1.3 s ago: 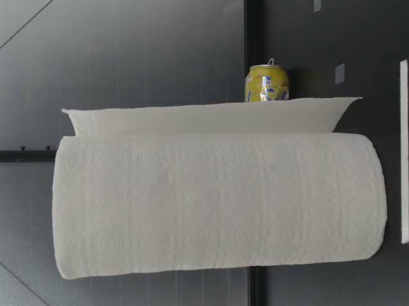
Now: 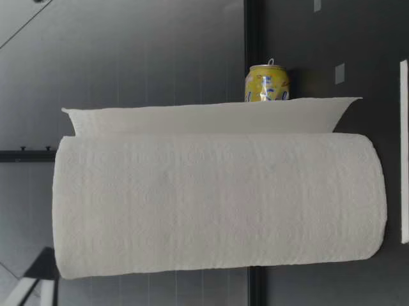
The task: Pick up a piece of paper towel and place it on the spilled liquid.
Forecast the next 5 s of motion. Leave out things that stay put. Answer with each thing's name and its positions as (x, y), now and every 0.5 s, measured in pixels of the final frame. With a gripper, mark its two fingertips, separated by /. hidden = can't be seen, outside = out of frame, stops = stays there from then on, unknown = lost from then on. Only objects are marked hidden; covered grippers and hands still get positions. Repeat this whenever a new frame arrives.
white paper towel sheet: (211, 121) (210, 120) (210, 120) (207, 117) (206, 116) (216, 103) (244, 74) (273, 44) (284, 24) (283, 18) (282, 22)
left gripper: (49, 248)/(53, 251) (58, 252)/(62, 255) (59, 254)/(63, 256) (59, 254)/(63, 256) (59, 252)/(64, 255) (60, 251)/(65, 254) (65, 247)/(66, 250) (70, 244)/(68, 247) stops
right gripper: (38, 1)/(42, 0) (69, 51)/(75, 49) (115, 106)/(120, 96) (128, 126)/(131, 119) (134, 132)/(136, 127) (144, 122)/(146, 119) (173, 71)/(175, 69) (202, 20)/(204, 20) (226, 0)/(228, 0) (247, 6)/(249, 5) (270, 24)/(272, 22)

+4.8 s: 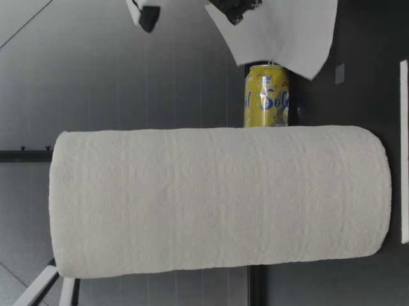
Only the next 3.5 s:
white paper towel sheet: (280, 22) (281, 23) (283, 22) (288, 21) (296, 22) stops
left gripper: (72, 244)/(68, 247) (72, 245)/(68, 248) (72, 246)/(69, 249) (72, 247)/(69, 250) (65, 248)/(63, 251) (37, 252)/(43, 254) outside outside
right gripper: (262, 15)/(264, 13) (270, 27)/(271, 25) (259, 29)/(264, 27) (242, 28)/(253, 27) (176, 43)/(182, 38) (72, 45)/(84, 36) (13, 12)/(26, 15) outside

